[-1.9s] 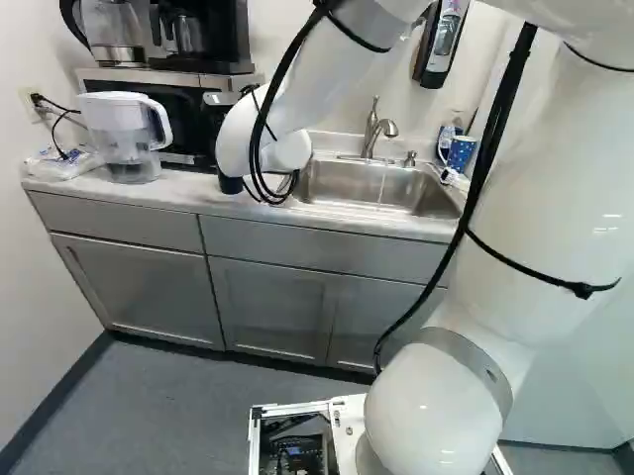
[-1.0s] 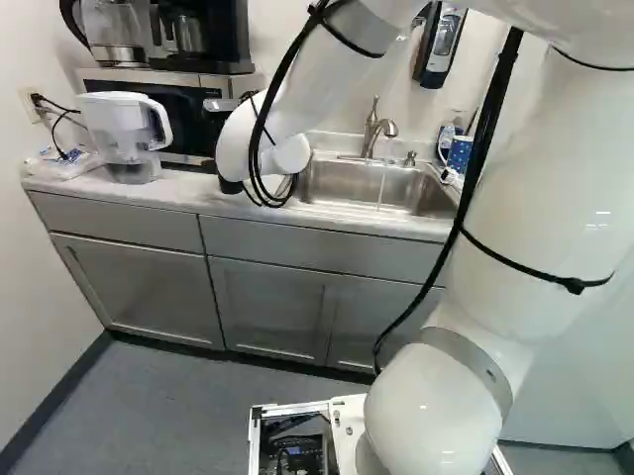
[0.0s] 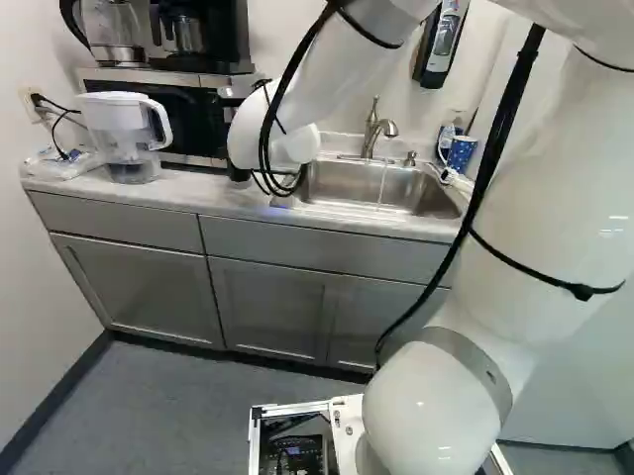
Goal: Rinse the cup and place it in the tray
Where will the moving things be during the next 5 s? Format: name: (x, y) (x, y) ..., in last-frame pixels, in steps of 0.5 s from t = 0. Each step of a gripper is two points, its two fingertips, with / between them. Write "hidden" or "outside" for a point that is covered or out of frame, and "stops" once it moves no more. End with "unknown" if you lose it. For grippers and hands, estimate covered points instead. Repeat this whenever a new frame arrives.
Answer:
clear plastic cup: (280, 161) (294, 147) (307, 142) (321, 140) (334, 140) (348, 142) (359, 146) (369, 154) (375, 165) (379, 171) (382, 175)
robot gripper: (265, 144)/(295, 148) (278, 131)/(309, 135) (292, 125)/(323, 129) (306, 123)/(336, 127) (320, 123)/(351, 127) (334, 125)/(365, 129) (345, 129)/(376, 133) (356, 138)/(386, 142) (362, 148)/(392, 152) (365, 153)/(396, 157) (369, 157)/(399, 161)

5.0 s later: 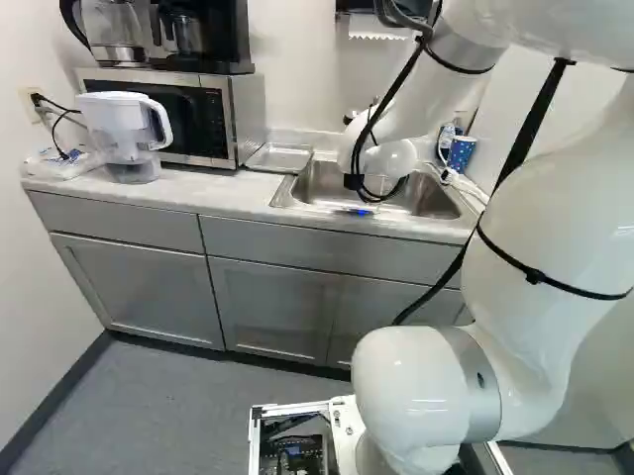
clear plastic cup: (382, 175) (388, 179) (393, 181) (398, 182) stops
robot gripper: (369, 157)/(399, 161) (375, 160)/(405, 164) (381, 162)/(411, 165) (386, 162)/(416, 166) stops

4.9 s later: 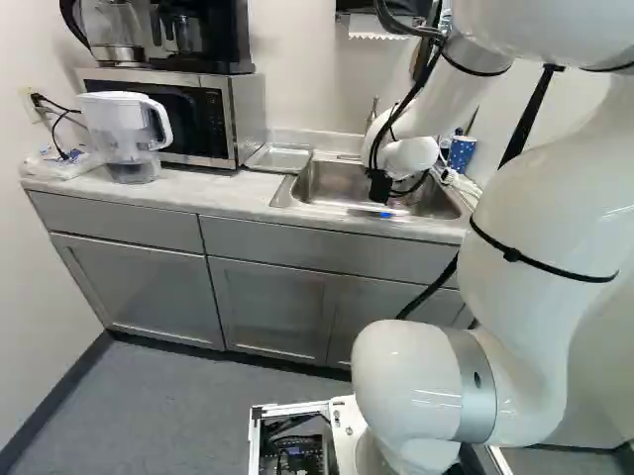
clear plastic cup: (402, 182) (402, 182) (402, 182) (402, 182) (402, 182) (402, 182) (402, 182) (400, 182) (392, 180) (382, 174) (376, 165)
robot gripper: (390, 162)/(420, 166) (390, 162)/(420, 166) (390, 162)/(420, 166) (390, 162)/(420, 166) (390, 162)/(420, 166) (390, 162)/(420, 166) (390, 162)/(420, 166) (388, 162)/(418, 166) (379, 161)/(409, 164) (369, 154)/(400, 158) (363, 145)/(394, 149)

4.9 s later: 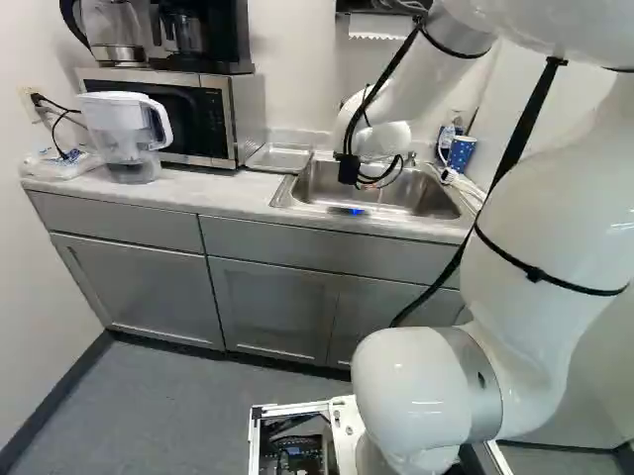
clear plastic cup: (375, 166) (376, 158) (377, 149) (379, 140) (378, 135) (376, 134) (373, 133) (370, 131) (366, 127) (363, 123) (362, 118)
robot gripper: (363, 146)/(393, 150) (363, 138)/(395, 142) (365, 129)/(396, 133) (367, 120)/(399, 124) (368, 114)/(399, 121) (369, 112)/(398, 124) (369, 110)/(397, 127) (372, 106)/(393, 130) (376, 103)/(389, 133) (379, 101)/(385, 134) (382, 101)/(381, 133)

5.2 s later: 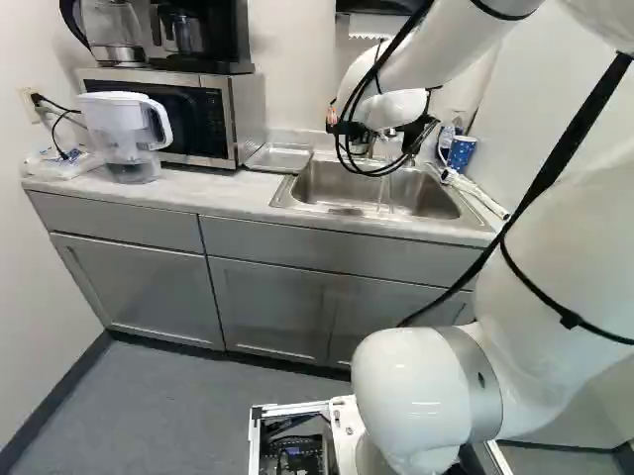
clear plastic cup: (362, 116) (362, 112) (362, 112) (362, 112) (362, 112) (362, 113) (362, 117) (363, 122) (365, 127) (369, 130) (373, 132)
robot gripper: (383, 101)/(379, 133) (386, 101)/(376, 132) (386, 101)/(376, 132) (386, 101)/(376, 132) (386, 101)/(376, 132) (386, 101)/(377, 132) (383, 101)/(380, 133) (379, 102)/(384, 134) (376, 103)/(389, 133) (373, 106)/(392, 130) (371, 110)/(396, 126)

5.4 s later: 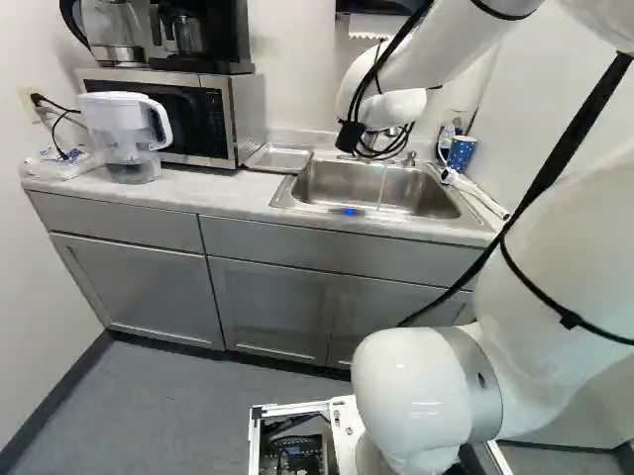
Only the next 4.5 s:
clear plastic cup: (376, 135) (379, 135) (375, 134) (363, 131) (347, 129) (330, 127) (314, 127) (299, 134) (295, 142) (292, 147)
robot gripper: (369, 113)/(399, 124) (368, 115)/(400, 121) (363, 114)/(395, 118) (349, 111)/(382, 115) (332, 109)/(364, 113) (315, 108)/(346, 112) (299, 108)/(329, 112) (284, 116)/(313, 120) (280, 124)/(308, 128) (277, 130)/(305, 134)

